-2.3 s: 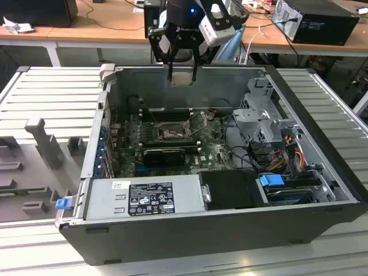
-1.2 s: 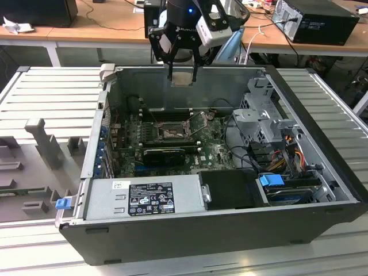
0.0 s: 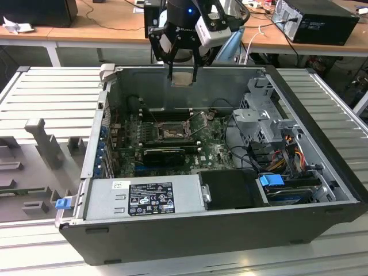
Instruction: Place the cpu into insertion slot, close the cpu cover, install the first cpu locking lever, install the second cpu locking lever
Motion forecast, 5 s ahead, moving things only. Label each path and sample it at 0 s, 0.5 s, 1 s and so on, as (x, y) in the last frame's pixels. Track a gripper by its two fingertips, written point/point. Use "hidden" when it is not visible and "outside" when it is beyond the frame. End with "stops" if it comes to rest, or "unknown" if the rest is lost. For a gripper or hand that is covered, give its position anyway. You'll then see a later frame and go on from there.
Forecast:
gripper: (192, 82)/(172, 80) (193, 82)/(173, 80) (193, 83)/(173, 80) (194, 84)/(174, 80) (194, 85)/(175, 80) (194, 86)/(176, 80) (195, 87)/(177, 80) (195, 88)/(178, 80) stops

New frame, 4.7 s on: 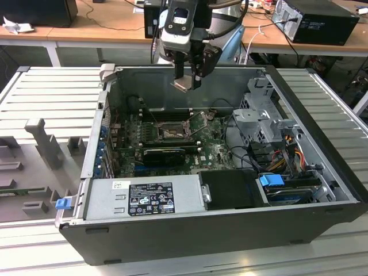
silver square CPU: (185, 83) (185, 84) (185, 85) (186, 85) (186, 86) (186, 86) (186, 87) (187, 88) (187, 89) (187, 91) (186, 95)
gripper: (195, 90)/(180, 81) (195, 90)/(181, 81) (194, 91)/(183, 81) (194, 93)/(184, 82) (194, 93)/(185, 82) (193, 94)/(186, 83) (193, 95)/(186, 83) (193, 95)/(187, 84) (192, 96)/(188, 84) (191, 99)/(188, 88) (189, 105)/(186, 93)

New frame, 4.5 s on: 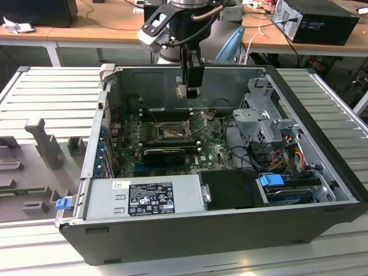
silver square CPU: (187, 91) (186, 95) (184, 99) (183, 103) (181, 108) (179, 112) (178, 116) (176, 119) (175, 122) (174, 124) (173, 125)
gripper: (191, 99)/(188, 88) (189, 105)/(186, 93) (187, 109)/(184, 97) (186, 113)/(183, 101) (185, 117)/(182, 105) (183, 123)/(181, 111) (182, 126)/(179, 114) (179, 129)/(177, 117) (178, 130)/(176, 118) (175, 132)/(174, 121) (174, 134)/(172, 122)

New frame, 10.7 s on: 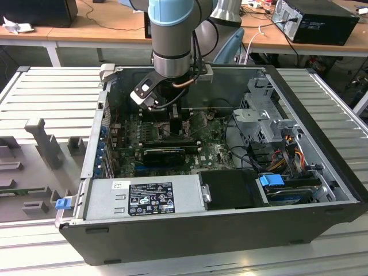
gripper: (175, 136)/(173, 122) (175, 135)/(173, 125) (174, 132)/(174, 130) (174, 130)/(174, 130) (174, 127)/(174, 127) (176, 126)/(176, 126) (179, 126)/(179, 126) (179, 123)/(179, 122) (182, 118)/(182, 118) (197, 118)/(197, 118) (208, 118)/(208, 118)

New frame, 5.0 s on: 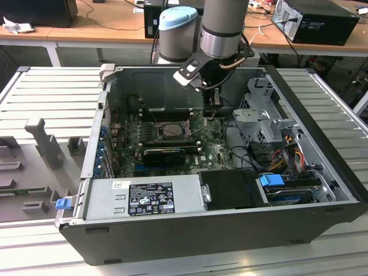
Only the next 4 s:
metal CPU socket cover: (197, 123) (197, 123) (197, 123) (191, 122) (185, 123) (179, 127) (174, 131) stops
gripper: (208, 118)/(208, 118) (214, 119)/(214, 118) (213, 121)/(213, 120) (208, 121)/(208, 120) (197, 121)/(197, 121) (188, 121)/(188, 121) (182, 124)/(182, 124) (180, 127)/(180, 126) (180, 127)/(180, 127)

